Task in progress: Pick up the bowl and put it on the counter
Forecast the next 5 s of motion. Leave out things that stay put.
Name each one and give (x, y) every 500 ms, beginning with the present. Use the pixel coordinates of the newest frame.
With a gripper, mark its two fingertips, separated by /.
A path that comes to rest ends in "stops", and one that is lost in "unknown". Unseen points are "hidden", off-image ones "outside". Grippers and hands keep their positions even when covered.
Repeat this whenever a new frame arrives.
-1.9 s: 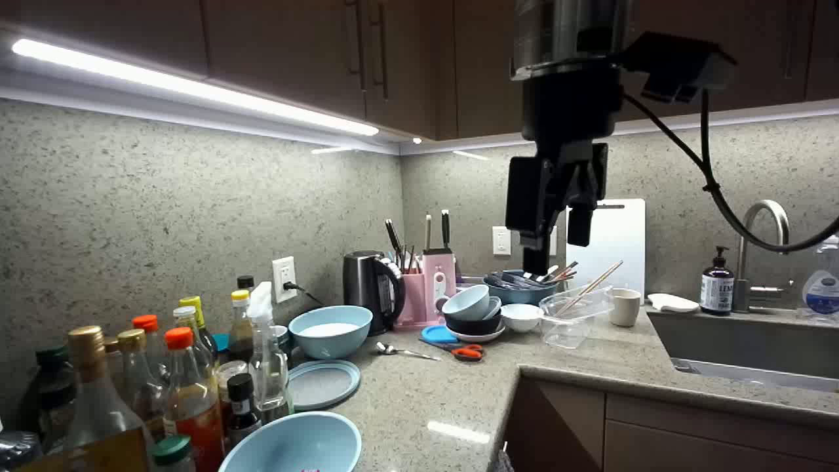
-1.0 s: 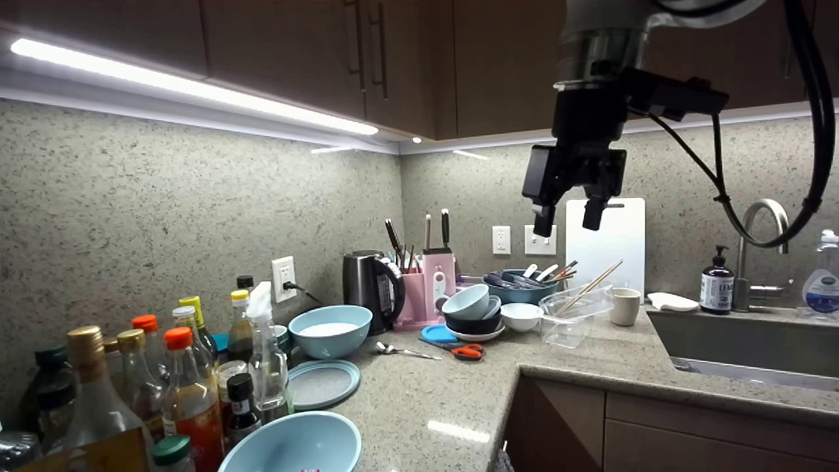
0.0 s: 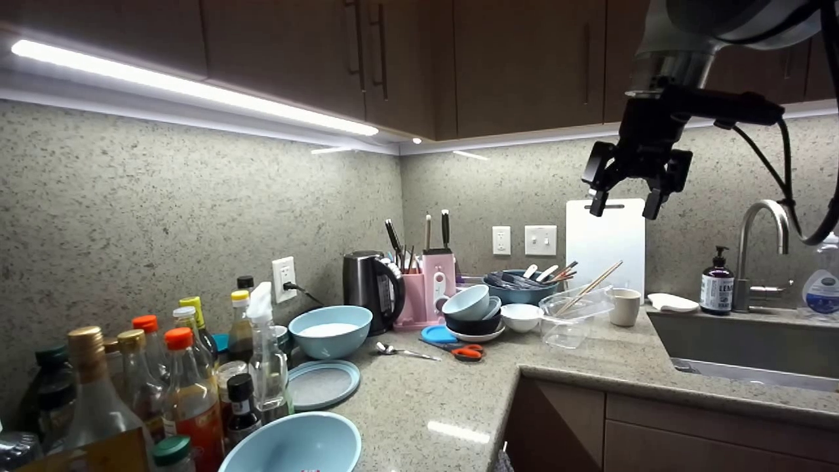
gripper: (647, 219)/(598, 217) (657, 234)/(622, 240) (655, 237)/(627, 244) (656, 237)/(631, 246) (645, 258)/(638, 270) (628, 264)/(631, 276) (614, 260)/(613, 275) (592, 269)/(592, 287) (585, 284)/(592, 299) (597, 291)/(606, 301) (598, 291)/(606, 298)

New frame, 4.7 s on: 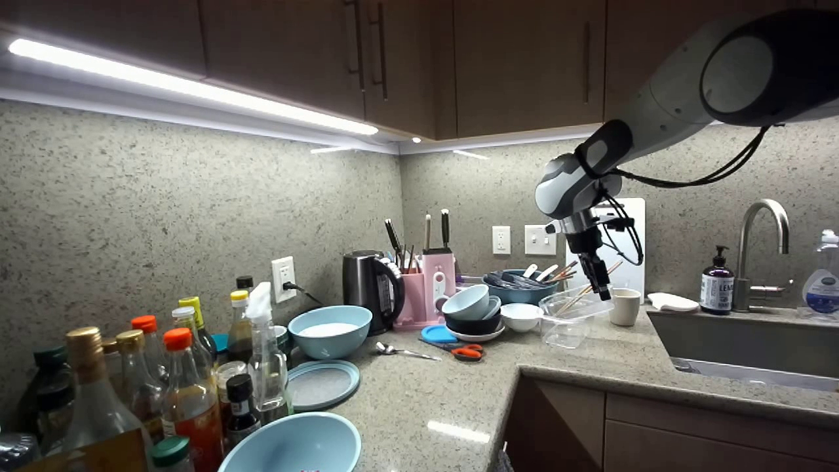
clear plastic bowl: (575, 307) (575, 307) (575, 307) (575, 307) (575, 308) (572, 302) (560, 278) (546, 256) (519, 266) (496, 271) (481, 267)
wooden chopsticks: (587, 290) (587, 290) (587, 290) (587, 290) (586, 292) (580, 288) (570, 265) (557, 243) (529, 253) (506, 259) (493, 255)
gripper: (599, 293)/(606, 300) (597, 290)/(606, 298) (595, 292)/(606, 302) (599, 304)/(607, 310) (602, 307)/(603, 309) (598, 303)/(598, 304) (583, 282)/(584, 283) (571, 257)/(572, 259) (548, 266)/(549, 267) (514, 284)/(515, 286) (504, 273)/(505, 275)

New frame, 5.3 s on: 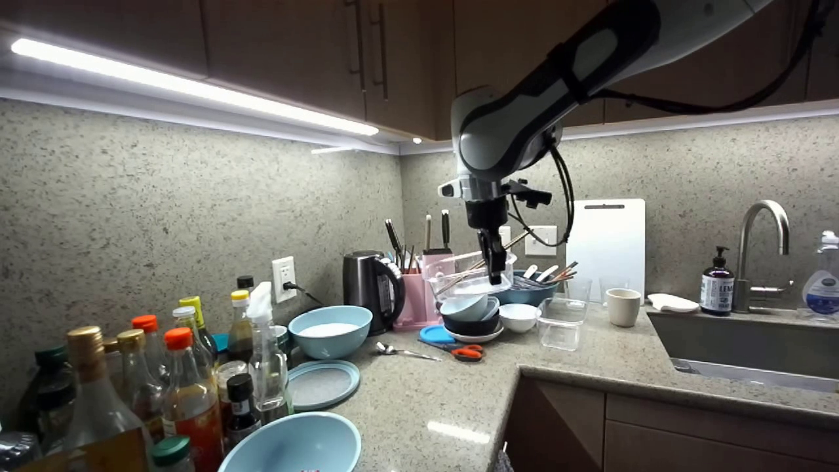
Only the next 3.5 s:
clear plastic bowl: (469, 277) (429, 316) (411, 341) (415, 354) (418, 368) (422, 377) stops
wooden chopsticks: (481, 264) (442, 297) (425, 323) (428, 338) (431, 353) (435, 366) stops
gripper: (495, 283)/(495, 285) (445, 328)/(445, 330) (437, 343)/(438, 344) (450, 372)/(450, 373) (447, 379)/(448, 381) (452, 396)/(456, 407) (442, 383)/(449, 406) (427, 348)/(437, 374)

